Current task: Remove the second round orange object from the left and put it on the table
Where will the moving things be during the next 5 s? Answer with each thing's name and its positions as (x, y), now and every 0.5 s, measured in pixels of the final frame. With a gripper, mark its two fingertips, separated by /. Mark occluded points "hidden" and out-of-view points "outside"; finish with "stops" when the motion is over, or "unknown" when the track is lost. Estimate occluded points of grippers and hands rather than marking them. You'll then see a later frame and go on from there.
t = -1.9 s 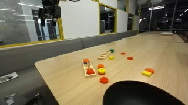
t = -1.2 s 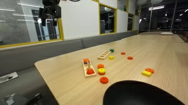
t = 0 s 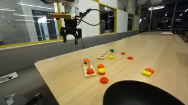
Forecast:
gripper: (76, 45)/(66, 43) (81, 50)/(70, 47) (87, 52)/(76, 50) (91, 55)/(80, 53) (95, 57)/(84, 55) (97, 58)/(86, 56) (95, 60)/(84, 58) (93, 61)/(82, 59) (91, 61)/(80, 59) (90, 61)/(79, 59) (89, 61)/(78, 59)

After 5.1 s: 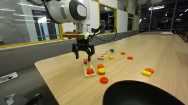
orange round disc: (86, 60) (86, 60) (86, 60) (86, 60) (86, 60) (85, 60) (86, 59) (89, 56) (96, 56) (100, 58) (104, 59)
gripper: (89, 61)/(78, 59) (89, 60)/(78, 58) (90, 60)/(79, 58) (90, 61)/(80, 58) (90, 62)/(81, 60) (88, 62)/(83, 61) (89, 60)/(85, 59) (92, 57)/(88, 56) (98, 57)/(94, 56) (104, 60)/(100, 59) (106, 60)/(102, 59)

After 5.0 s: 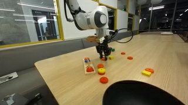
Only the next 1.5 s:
gripper: (106, 60)/(102, 59) (107, 57)/(99, 54) (107, 41)/(98, 40) (107, 23)/(94, 24)

